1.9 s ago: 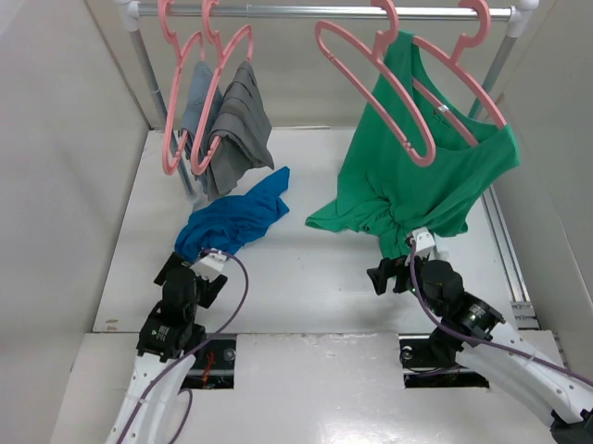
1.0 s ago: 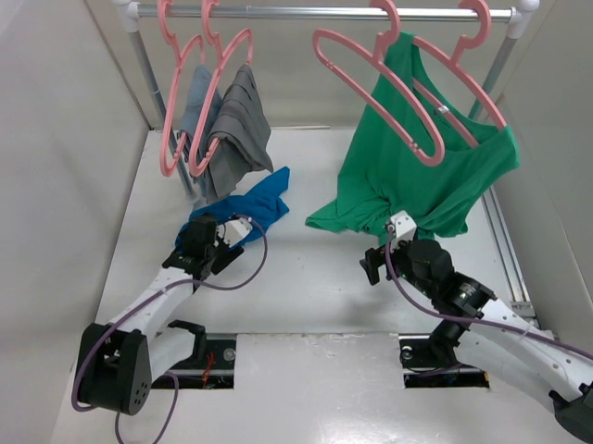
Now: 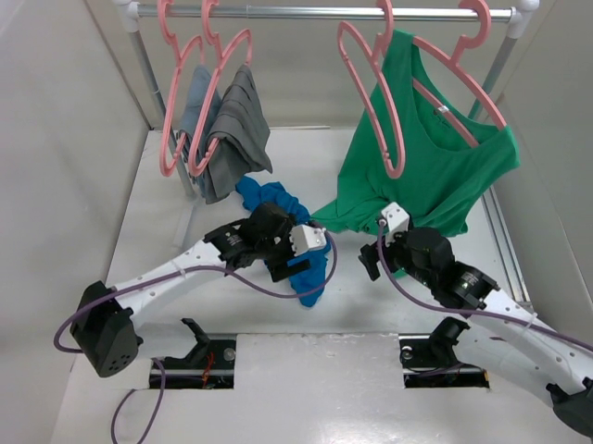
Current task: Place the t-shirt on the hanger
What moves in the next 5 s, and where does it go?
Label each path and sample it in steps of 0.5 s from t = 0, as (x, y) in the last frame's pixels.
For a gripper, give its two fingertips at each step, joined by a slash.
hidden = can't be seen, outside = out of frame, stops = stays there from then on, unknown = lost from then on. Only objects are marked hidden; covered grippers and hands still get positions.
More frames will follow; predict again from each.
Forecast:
pink plastic hanger: (374, 88) (374, 89) (372, 89) (372, 89) (371, 89) (389, 86) (402, 79) (369, 95) (351, 164) (338, 214) (337, 229)
robot's left gripper: (286, 240)/(294, 269) (241, 239)/(260, 270) (240, 240)/(263, 268) (240, 237)/(264, 264) (241, 239)/(264, 266) (239, 237)/(263, 265) (240, 238)/(263, 265) (240, 237)/(263, 265) (246, 208)/(271, 240) (287, 180)/(304, 218) (306, 185)/(315, 220)
robot's right gripper: (359, 255)/(385, 235) (324, 275)/(337, 244) (282, 224)/(290, 179) (332, 115)/(374, 89) (345, 88)/(388, 79) (368, 99)/(386, 96) (379, 96)/(396, 91) (340, 111)/(351, 100) (342, 189)/(347, 177) (344, 247)/(346, 236) (344, 259)/(344, 247)

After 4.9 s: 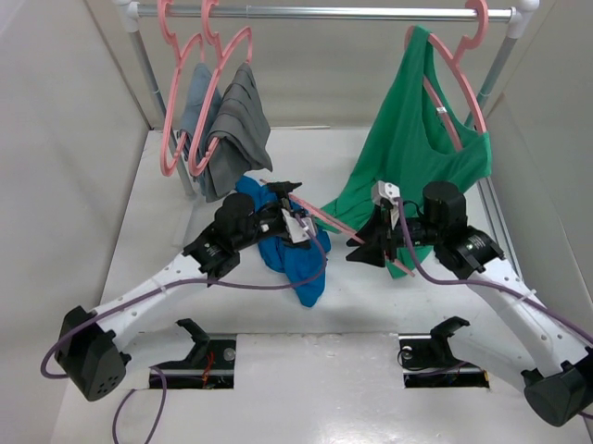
pink plastic hanger: (335, 227) (344, 242) (345, 245) (343, 244) (342, 242) (344, 243) (351, 242) (368, 238) (369, 234) (368, 225) (367, 232)
robot's left gripper: (302, 184)/(314, 221) (310, 215)/(310, 217) (311, 225)/(311, 227) (304, 226)/(304, 229) (299, 227)/(299, 229) (303, 230)/(303, 232) (305, 210)/(304, 242) (282, 195)/(298, 229) (272, 220)/(281, 231) (270, 218)/(278, 228) (274, 217)/(275, 218)
robot's right gripper: (345, 257)/(346, 245) (343, 257)/(344, 245) (326, 249)/(334, 218) (322, 239)/(326, 223) (315, 236)/(316, 228) (309, 238)/(314, 215) (316, 242)/(319, 227) (345, 231)/(352, 218) (348, 228)/(354, 216) (346, 219)/(352, 205) (343, 226)/(349, 213)

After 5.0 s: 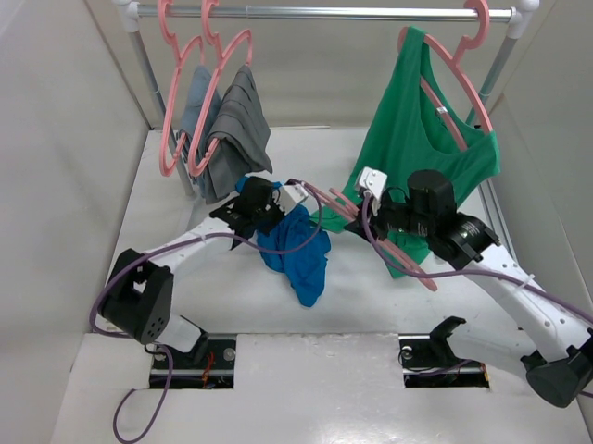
pink plastic hanger: (367, 232) (360, 262) (349, 265) (342, 260) (340, 260) (334, 261) (329, 262) (331, 261) (336, 260) (337, 260) (334, 265)
robot's left gripper: (275, 217)/(275, 218) (279, 210)/(280, 211) (278, 210)/(279, 211) (277, 209)/(279, 210) (279, 209)/(280, 210) (276, 203)/(277, 204) (278, 214)/(279, 215) (289, 219)/(290, 220) (304, 228)/(304, 229) (302, 234)/(302, 236) (278, 217)/(285, 249)
robot's right gripper: (343, 227)/(349, 213) (343, 261)/(346, 246) (327, 263)/(330, 249) (323, 251)/(328, 239) (315, 253)/(320, 241) (309, 250)/(314, 239) (308, 246)/(315, 238) (308, 244)/(315, 234) (312, 232)/(312, 232) (318, 229)/(318, 229) (310, 245)/(310, 245)

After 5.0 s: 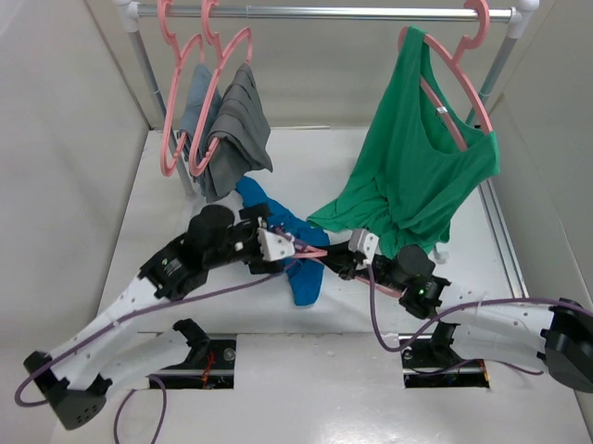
pink plastic hanger: (334, 265) (333, 265) (331, 263) (329, 261) (326, 260) (325, 259) (322, 254) (320, 247) (319, 222) (317, 197) (311, 194)
robot's left gripper: (275, 216)/(283, 251) (285, 205)/(289, 242) (281, 211)/(283, 249) (269, 211)/(274, 245) (263, 219)/(270, 251) (264, 226)/(266, 257) (279, 230)/(280, 242) (288, 243)/(287, 250) (288, 238)/(289, 240) (283, 222)/(284, 224) (282, 225)/(283, 227)
robot's right gripper: (309, 247)/(309, 247) (310, 249)/(310, 249) (307, 251)/(307, 250) (305, 249)/(305, 249) (305, 249)/(305, 249) (305, 248)/(305, 248) (306, 247)/(307, 247) (305, 238)/(305, 238) (305, 234)/(316, 213) (312, 235)/(329, 214) (295, 271)/(308, 253)

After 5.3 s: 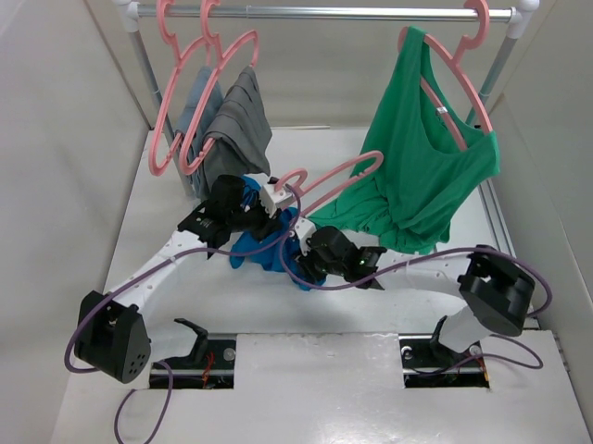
blue t-shirt: (278, 235) (283, 236) (296, 240) (302, 240) (305, 240) (309, 240) (314, 241) (309, 241) (316, 248) (322, 256) (323, 256)
pink plastic hanger: (309, 192) (303, 201) (306, 233) (305, 237) (301, 231) (297, 234) (297, 241) (301, 241) (305, 247) (309, 257) (309, 254)
robot's left gripper: (282, 223)/(283, 225) (272, 227)/(273, 229) (266, 241)/(266, 244) (263, 234)/(263, 237) (260, 227)/(260, 230) (255, 229)/(256, 231) (255, 231)/(255, 234) (255, 239)/(255, 241) (266, 250)/(266, 253) stops
robot's right gripper: (298, 270)/(306, 261) (345, 250)/(345, 250) (381, 243)/(381, 243) (391, 246)/(391, 246) (389, 247)/(389, 247) (389, 240)/(389, 240) (384, 247)/(384, 247) (353, 234)/(353, 234) (351, 248)/(367, 221) (317, 249)/(322, 222) (317, 266)/(318, 254)

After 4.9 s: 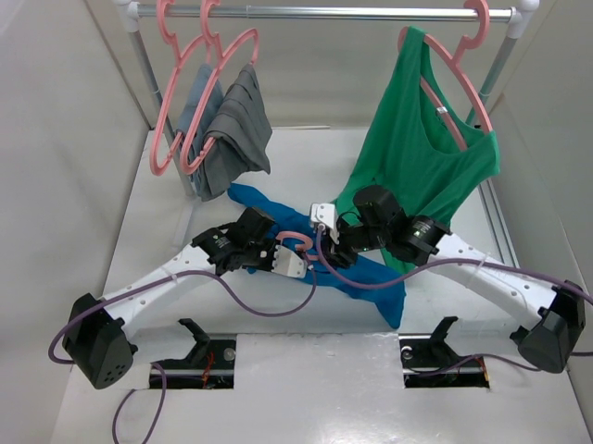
blue t-shirt: (322, 256) (323, 257) (336, 252) (367, 235) (381, 172) (394, 143) (384, 139) (394, 147) stops
pink plastic hanger: (309, 255) (311, 249) (332, 235) (371, 191) (414, 98) (422, 63) (414, 64) (413, 71) stops
robot's left gripper: (268, 251)/(267, 254) (264, 252)/(264, 254) (253, 198)/(268, 233) (257, 190)/(282, 221) (261, 185)/(286, 217) (259, 190)/(285, 222) (256, 195)/(282, 226) (254, 198)/(280, 229) (245, 215)/(272, 241) (219, 220)/(252, 232) (211, 217)/(244, 227)
robot's right gripper: (316, 263)/(317, 251) (314, 261)/(314, 259) (340, 254)/(341, 252) (373, 203)/(374, 202) (422, 108)/(424, 107) (427, 72)/(429, 71) (408, 74)/(410, 74) (403, 96)/(444, 82) (388, 159)/(427, 119) (356, 263)/(379, 241) (372, 269)/(400, 262)

